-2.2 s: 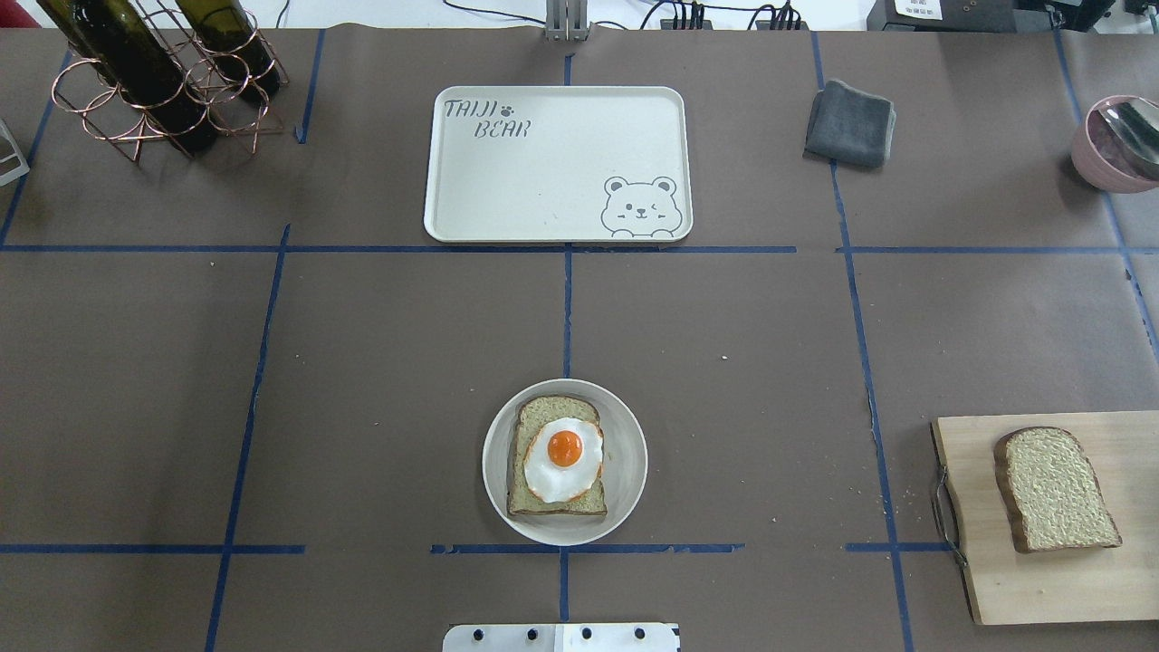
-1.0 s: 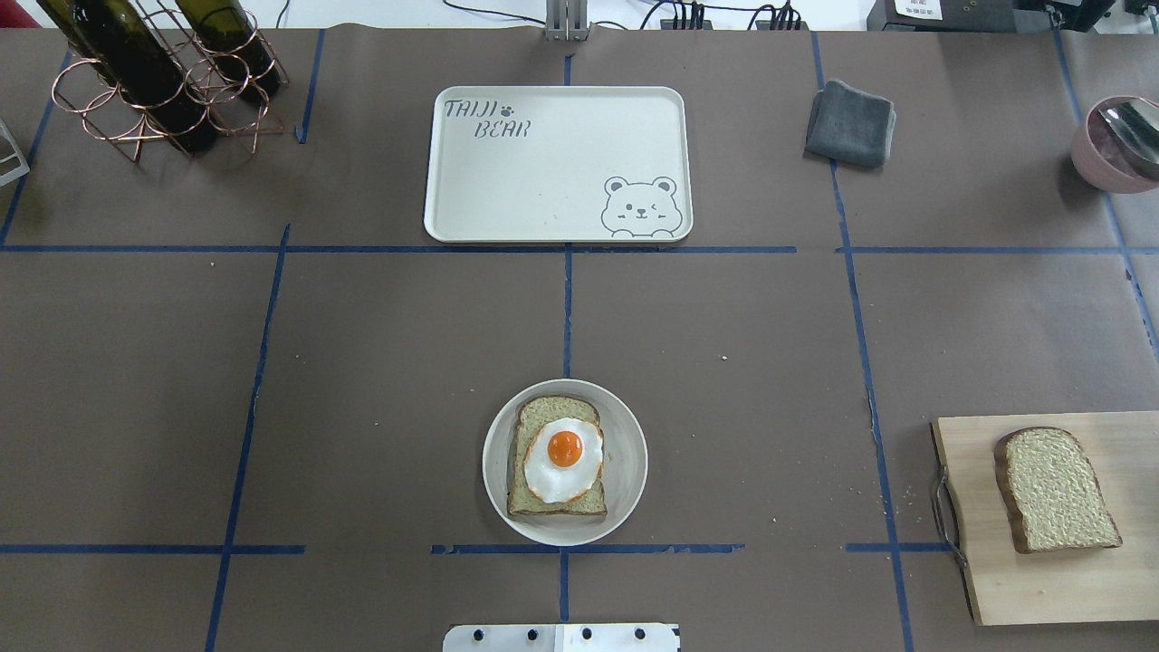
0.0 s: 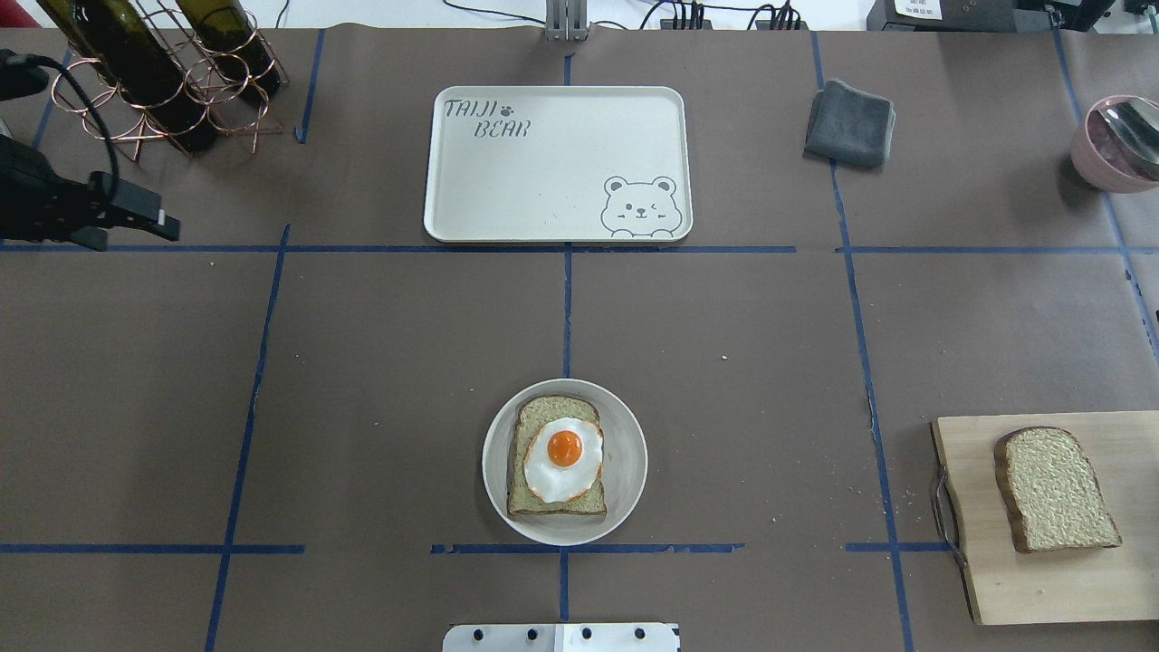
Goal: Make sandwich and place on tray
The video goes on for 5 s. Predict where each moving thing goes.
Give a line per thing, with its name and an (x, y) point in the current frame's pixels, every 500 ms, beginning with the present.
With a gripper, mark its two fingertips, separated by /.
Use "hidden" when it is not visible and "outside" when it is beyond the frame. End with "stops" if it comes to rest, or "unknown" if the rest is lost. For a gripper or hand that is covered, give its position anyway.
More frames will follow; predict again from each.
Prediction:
plain bread slice: (1056, 489) (1056, 489) (1056, 489) (1056, 489) (1056, 489) (1056, 489) (1052, 490) (1042, 492) (1013, 477) (931, 432) (798, 369)
robot's left gripper: (137, 256)/(205, 244) (263, 299)/(332, 276) (298, 312)/(366, 286) stops
robot's right gripper: (1155, 337)/outside (1113, 423)/outside (1079, 470)/(1134, 468) (1079, 483)/(1116, 481) (1080, 488)/(1110, 486) (1079, 492)/(1107, 490) (1089, 491)/(1092, 491) (1081, 490)/(1084, 490) (1074, 481)/(1075, 481) (986, 434)/(987, 434) (829, 366)/(830, 366)

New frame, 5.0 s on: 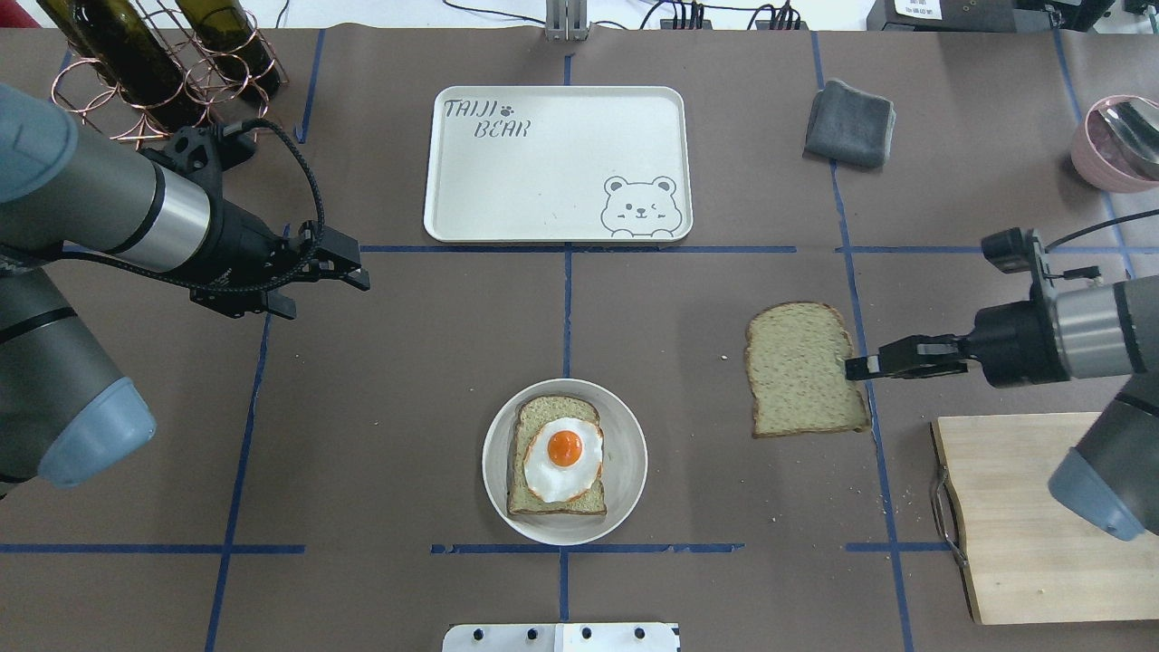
plain bread slice: (804, 369) (648, 378) (556, 428) (555, 436) (555, 443) stops
robot's left gripper: (295, 311)/(363, 284) (294, 313)/(361, 286) (294, 314)/(362, 287) (296, 314)/(363, 287) (299, 315)/(366, 287) (320, 326)/(386, 299) (385, 393)/(450, 368) (445, 439)/(483, 425) (459, 463)/(492, 452) (470, 470)/(498, 462) (476, 472)/(502, 464)
robot's right gripper: (835, 367)/(836, 368) (671, 383)/(673, 383) (595, 434)/(596, 434) (594, 456)/(596, 456) (598, 456)/(601, 456) (580, 443)/(623, 446) (613, 396)/(676, 406) (670, 362)/(738, 373) (690, 359)/(762, 367) stops

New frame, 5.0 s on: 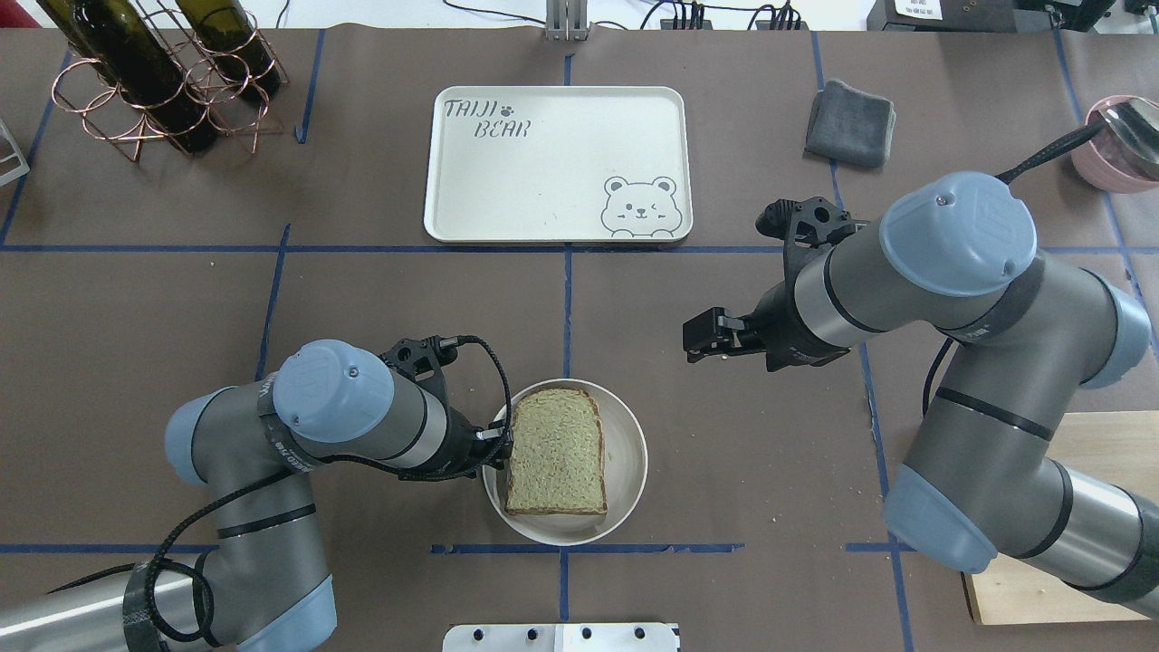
plain bread slice: (556, 451) (556, 451) (570, 417) (586, 378) (573, 293) (561, 195) (560, 160) (562, 151) stops
round white plate: (565, 462) (565, 462) (579, 428) (595, 391) (580, 303) (568, 204) (565, 169) (566, 160) stops
bread slice with egg: (556, 456) (556, 456) (572, 425) (590, 389) (576, 304) (565, 204) (564, 169) (564, 160) stops
robot's left gripper: (476, 472)/(501, 464) (491, 476)/(497, 475) (502, 462)/(505, 461) (521, 432)/(524, 429) (519, 339)/(521, 336) (517, 245)/(519, 242) (523, 202)/(524, 199) (527, 203)/(528, 201) (529, 207)/(531, 204) (523, 213)/(529, 202) (508, 205)/(515, 194)
robot's right gripper: (695, 352)/(767, 360) (700, 345)/(772, 354) (720, 333)/(792, 342) (787, 321)/(864, 317) (920, 316)/(996, 297) (1044, 302)/(1117, 278) (1066, 292)/(1138, 270) stops

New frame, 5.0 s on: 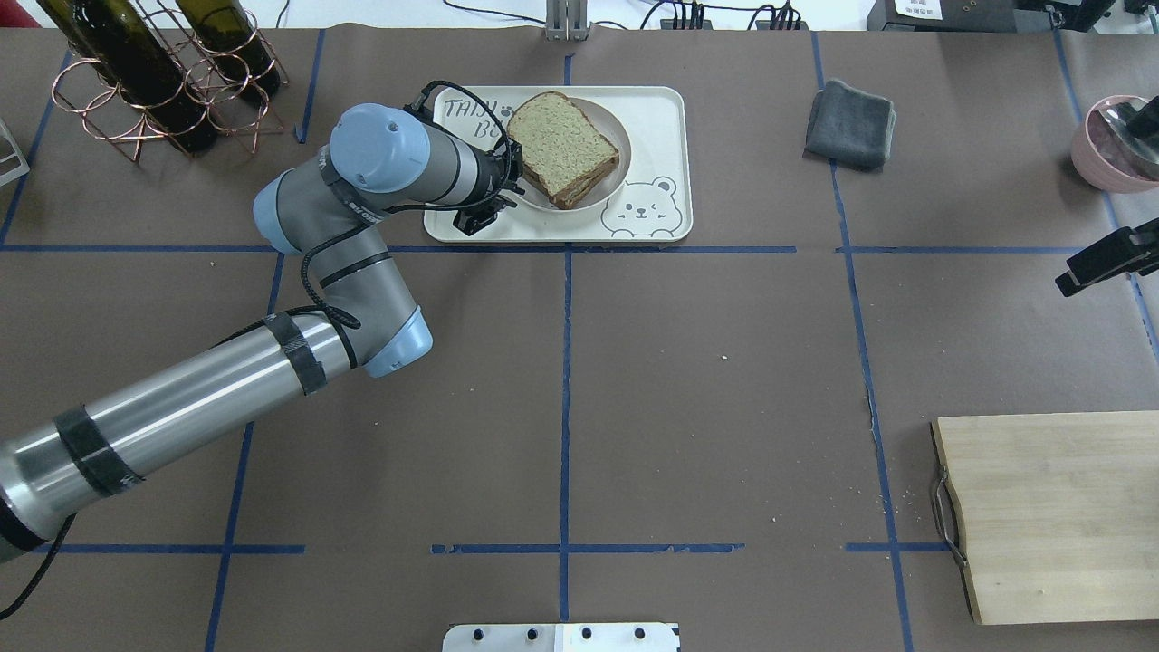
robot's left gripper: (510, 205)/(516, 194) (448, 248)/(482, 213) (330, 266)/(395, 235) (208, 227)/(284, 216) outside/(79, 214) outside outside outside stops
robot's right gripper: (1064, 288)/(1134, 269) (1078, 285)/(1149, 267) outside outside outside outside outside stops

